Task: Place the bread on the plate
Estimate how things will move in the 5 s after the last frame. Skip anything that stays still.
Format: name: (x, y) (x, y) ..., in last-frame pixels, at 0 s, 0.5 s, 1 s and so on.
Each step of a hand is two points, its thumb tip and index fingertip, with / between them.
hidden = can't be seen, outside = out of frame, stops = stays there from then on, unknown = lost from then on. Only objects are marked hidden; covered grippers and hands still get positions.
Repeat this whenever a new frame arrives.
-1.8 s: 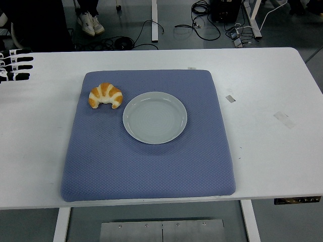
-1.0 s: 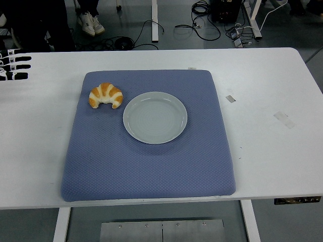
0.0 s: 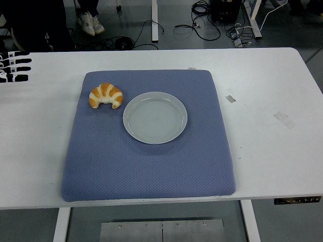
black and white robot hand: (28, 78)/(29, 53) (29, 78)/(30, 53) (39, 80)/(41, 53) (51, 82)/(53, 53) (64, 83)/(66, 51) (72, 83)/(76, 50) (81, 83)/(89, 49) (90, 89)/(101, 54) (96, 88)/(104, 53) (98, 90)/(106, 56) (96, 97)/(107, 64)

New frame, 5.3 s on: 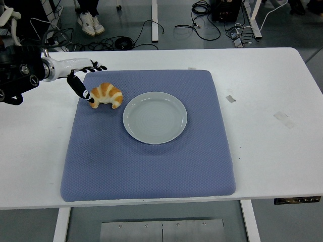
croissant bread: (105, 95) (105, 95) (105, 95) (105, 95) (105, 100) (105, 91) (126, 85) (153, 92) (150, 105) (152, 113) (152, 113)
black and white robot hand: (93, 102)/(106, 69) (100, 105)/(113, 72) (104, 109)/(117, 77) (101, 107)/(113, 81) (103, 107)/(114, 89) (105, 95)/(114, 79) (125, 89)/(134, 73) (152, 96)/(163, 81) (149, 109)/(161, 94) (146, 111)/(160, 91) (140, 95)/(150, 63)

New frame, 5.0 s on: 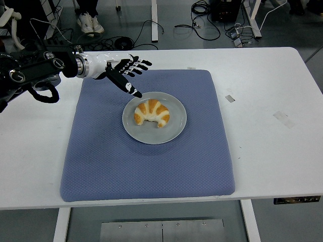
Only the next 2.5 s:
black and white robot hand: (141, 96)/(151, 64) (119, 73)/(123, 40) (86, 50)/(83, 20) (63, 46)/(55, 18) (53, 42)/(43, 16) (45, 38)/(36, 13)

